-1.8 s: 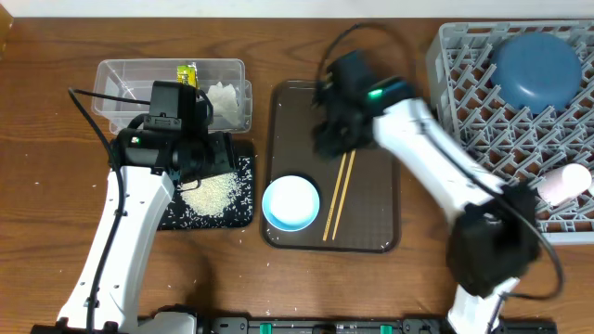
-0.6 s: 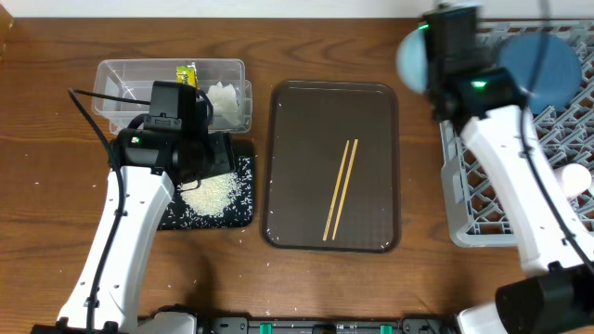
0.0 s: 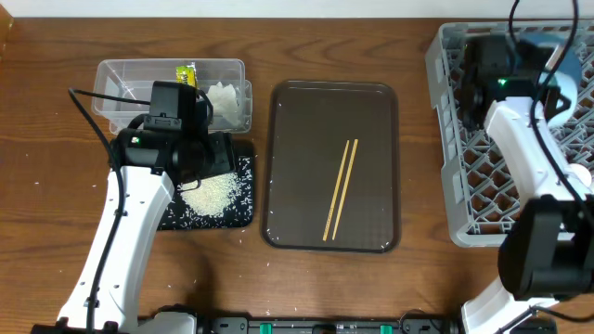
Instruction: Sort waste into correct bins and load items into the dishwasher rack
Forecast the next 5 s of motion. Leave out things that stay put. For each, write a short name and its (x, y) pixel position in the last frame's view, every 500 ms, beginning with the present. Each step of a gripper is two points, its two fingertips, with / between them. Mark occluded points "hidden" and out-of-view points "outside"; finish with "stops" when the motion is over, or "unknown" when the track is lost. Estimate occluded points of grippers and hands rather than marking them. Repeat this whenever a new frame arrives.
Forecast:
small light blue bowl: (554, 94) (536, 114) hidden (500, 147) (500, 147) (500, 147) hidden (500, 147) (500, 147) (500, 147) hidden
wooden chopstick: (345, 189) (345, 189) (345, 189) (345, 189) (348, 190) (358, 191) (396, 139) (449, 128) hidden hidden hidden
wooden chopstick: (336, 190) (336, 190) (336, 190) (336, 190) (336, 190) (336, 190) (336, 190) (336, 190) (336, 190) (336, 190) (350, 177)
robot's right gripper: (569, 105)/(569, 105) (541, 125)/(546, 126) (476, 122)/(513, 128) (369, 143)/(399, 143) (344, 185)/(367, 186) (360, 186)/(361, 186) (393, 128)/(393, 128) (474, 115)/(474, 115) (457, 118)/(485, 117) (396, 115)/(421, 111) (325, 173)/(348, 170)

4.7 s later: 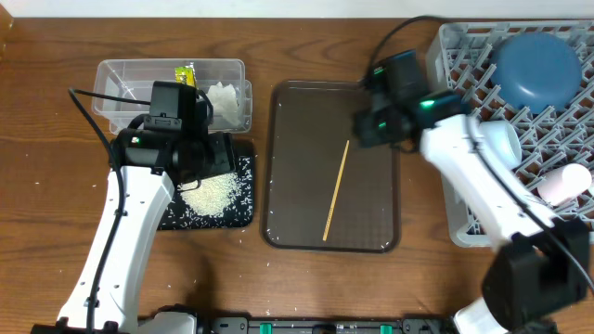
wooden chopstick: (336, 190) (359, 169) (382, 147) (421, 124) (464, 130) hidden hidden hidden hidden hidden hidden
robot's left gripper: (208, 162)/(236, 157) (208, 162)/(236, 157) (208, 162)/(236, 157) (208, 162)/(236, 157) (208, 162)/(236, 157) (208, 162)/(236, 157) (204, 155)/(239, 150) (182, 187)/(222, 183) (179, 195)/(226, 193) (177, 202)/(224, 201) (177, 202)/(224, 201)
robot's right gripper: (352, 132)/(376, 128) (325, 181)/(345, 179) (352, 171)/(352, 171) (424, 100)/(424, 100) (470, 114)/(470, 114) (458, 122)/(477, 121) (458, 98)/(497, 101) (455, 138)/(501, 145) (456, 172)/(507, 177) (446, 208)/(495, 214) (445, 212)/(494, 218)

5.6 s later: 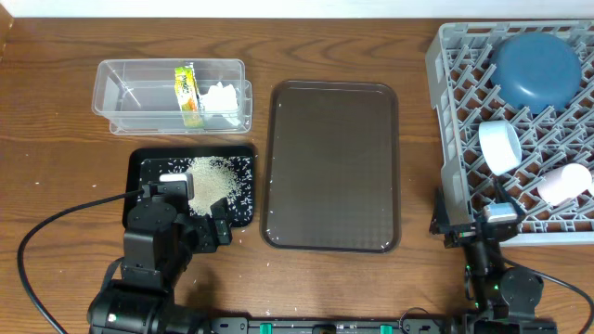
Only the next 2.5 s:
robot's left gripper: (177, 203)/(224, 201) (177, 203)/(225, 201) (177, 203)/(225, 201) (175, 208)/(223, 207) (169, 191)/(215, 189) (172, 190)/(218, 190)

